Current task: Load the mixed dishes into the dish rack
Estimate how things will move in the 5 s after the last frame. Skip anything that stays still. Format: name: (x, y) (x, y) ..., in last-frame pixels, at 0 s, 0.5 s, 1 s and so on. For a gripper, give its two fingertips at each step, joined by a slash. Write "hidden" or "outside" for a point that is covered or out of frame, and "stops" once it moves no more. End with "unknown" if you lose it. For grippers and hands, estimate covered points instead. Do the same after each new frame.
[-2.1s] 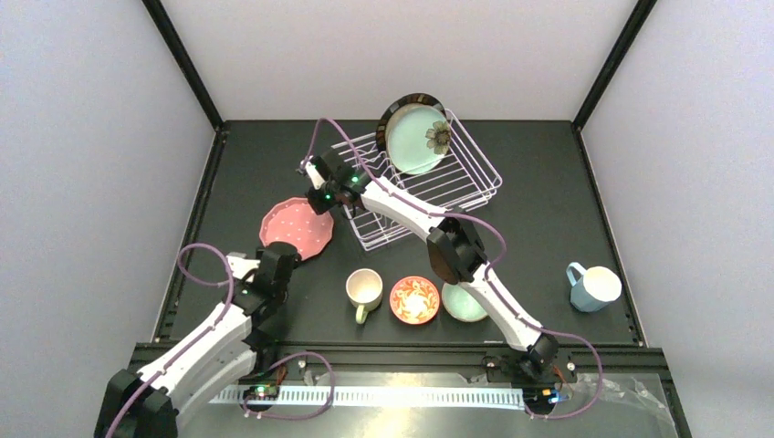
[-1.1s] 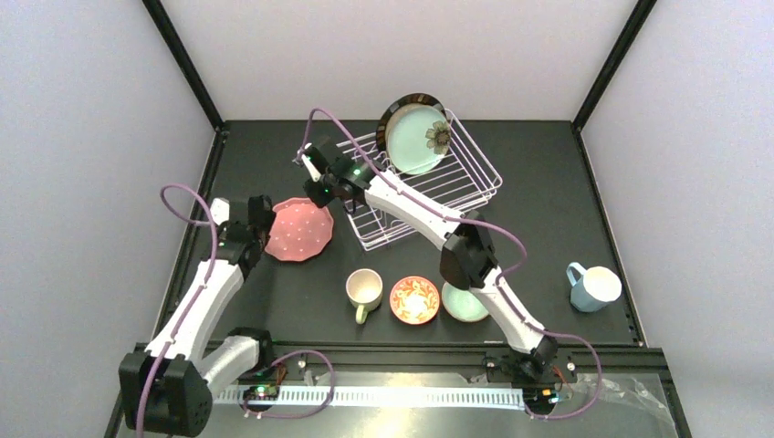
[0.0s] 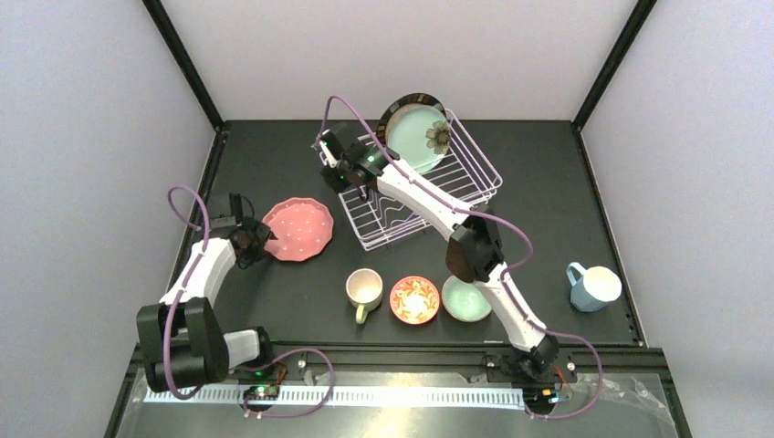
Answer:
white wire dish rack: (414, 180) (414, 180) (415, 176) (409, 167) (416, 165) (443, 179) (460, 187) stops
mint green flower plate: (418, 140) (418, 140) (416, 136) (410, 127) (418, 126) (456, 143) (481, 155) stops
dark-rimmed plate: (412, 129) (412, 129) (410, 126) (403, 117) (412, 116) (450, 133) (476, 144) stops
left gripper: (273, 236)/(269, 250) (275, 244)/(269, 254) (276, 250)/(270, 258) stops
right gripper: (328, 184)/(336, 192) (329, 189)/(337, 197) (328, 196)/(337, 205) (330, 193)/(339, 201) (339, 192)/(348, 199) (356, 190)/(365, 196) (368, 186)/(377, 191) (369, 179)/(380, 184) (350, 173)/(360, 178) (324, 186)/(331, 191) (318, 207)/(324, 213)

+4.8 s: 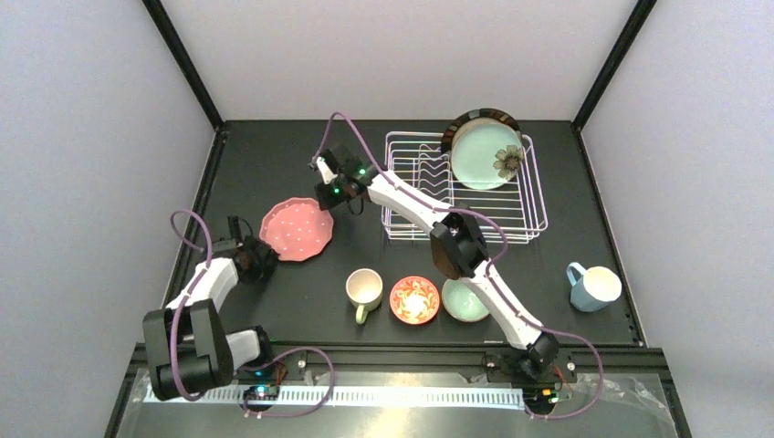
pink polka-dot plate: (296, 229) (296, 229) (297, 228) (299, 226) (298, 227) (299, 226) (301, 220) (301, 212) (299, 205) (299, 193) (299, 181)
left gripper: (278, 254)/(273, 261) (279, 249)/(276, 258) (279, 249)/(276, 256) (277, 247)/(275, 253) (277, 248)/(275, 253) (280, 249)/(278, 253) (283, 244)/(280, 248) (283, 237)/(280, 241) (282, 230)/(279, 235) (279, 215)/(277, 222) (277, 200)/(274, 209)
right gripper: (319, 205)/(324, 211) (317, 212)/(323, 217) (320, 208)/(325, 214) (326, 205)/(330, 211) (327, 204)/(331, 211) (322, 210)/(328, 213) (317, 214)/(324, 214) (314, 211)/(321, 211) (311, 206)/(317, 206) (311, 194)/(317, 195) (312, 183)/(317, 185)

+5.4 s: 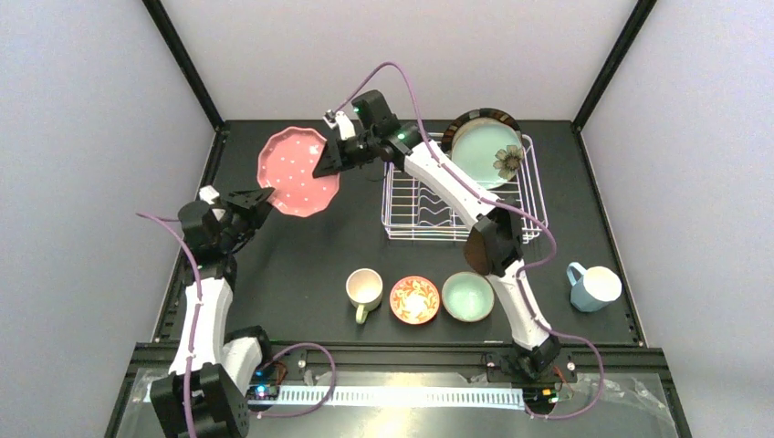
pink polka-dot plate: (299, 172) (295, 171) (293, 167) (290, 163) (287, 162) (281, 161) (277, 159) (281, 163) stops
left gripper: (275, 189)/(272, 198) (275, 178)/(271, 188) (275, 173)/(272, 182) (276, 168)/(272, 175) (271, 167)/(269, 173) stops
right gripper: (312, 174)/(317, 177) (310, 173)/(314, 175) (308, 170)/(313, 173) (307, 167)/(311, 171) (309, 164)/(314, 168) (317, 159)/(321, 163) (415, 115)/(421, 120) (437, 156)/(444, 160) (435, 168)/(443, 172) (432, 177)/(440, 180) (418, 184)/(425, 188)

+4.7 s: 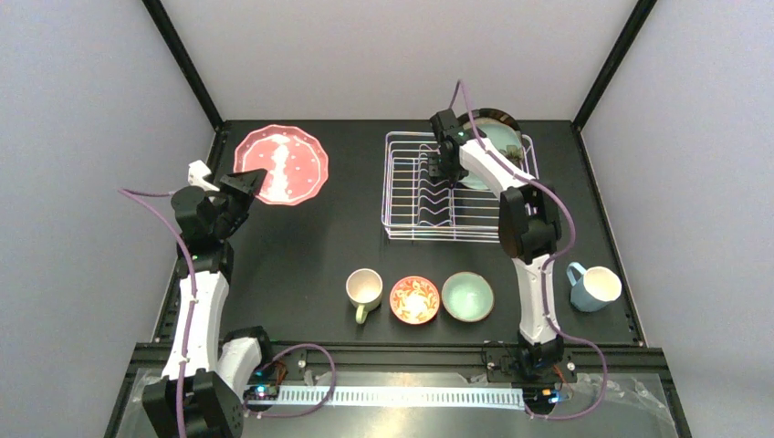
pink polka-dot plate: (281, 165) (280, 165) (280, 165) (281, 169) (287, 176) (292, 183) (302, 180) (314, 175) (326, 176) (331, 168) (350, 153)
white wire dish rack: (463, 186) (442, 194) (421, 201) (409, 206) (409, 205) (409, 205) (409, 205) (409, 205) (406, 204) (395, 203) (382, 201)
mint green flower plate: (486, 156) (464, 161) (441, 165) (428, 168) (427, 168) (426, 167) (426, 167) (426, 167) (420, 165) (406, 161) (393, 158)
dark-rimmed plate: (481, 145) (461, 150) (441, 154) (429, 157) (427, 157) (426, 156) (426, 156) (426, 156) (420, 154) (405, 150) (391, 147)
left gripper: (266, 169)/(264, 174) (266, 170)/(264, 175) (265, 170)/(264, 175) (267, 173)/(265, 178) (272, 179)/(270, 183) (277, 185)/(275, 189) (287, 179)/(285, 183) (299, 170)/(297, 174) (311, 169)/(308, 172) (316, 160)/(314, 163) (339, 143)/(337, 146)
right gripper: (431, 179)/(438, 183) (409, 187)/(416, 191) (388, 195)/(395, 199) (387, 194)/(395, 198) (419, 179)/(426, 183) (450, 165)/(457, 168) (458, 168)/(465, 170) (460, 175)/(467, 177) (456, 173)/(464, 176) (440, 159)/(447, 163) (425, 149)/(431, 153)

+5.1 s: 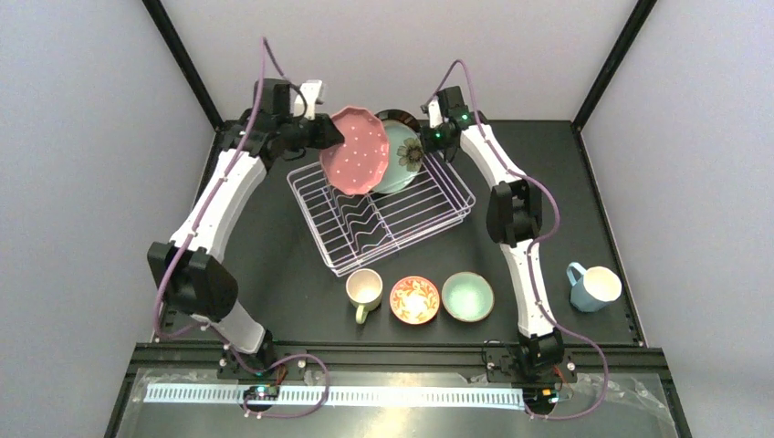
pink polka-dot plate: (354, 150) (367, 150) (386, 150) (386, 151) (388, 156) (391, 163) (394, 169) (403, 172) (405, 168) (402, 164) (398, 161)
left gripper: (345, 139)/(342, 143) (361, 138)/(357, 142) (379, 142)/(374, 142) (383, 147)/(378, 144) (386, 153)/(381, 150) (390, 159)/(385, 157) (393, 166)/(388, 163) (402, 170)/(397, 167) (404, 169)/(399, 166) (402, 167)/(397, 164) (399, 165)/(394, 162)
right gripper: (422, 148)/(428, 151) (422, 147)/(428, 150) (429, 144)/(433, 150) (434, 137)/(438, 143) (436, 138)/(440, 145) (438, 141)/(442, 149) stops

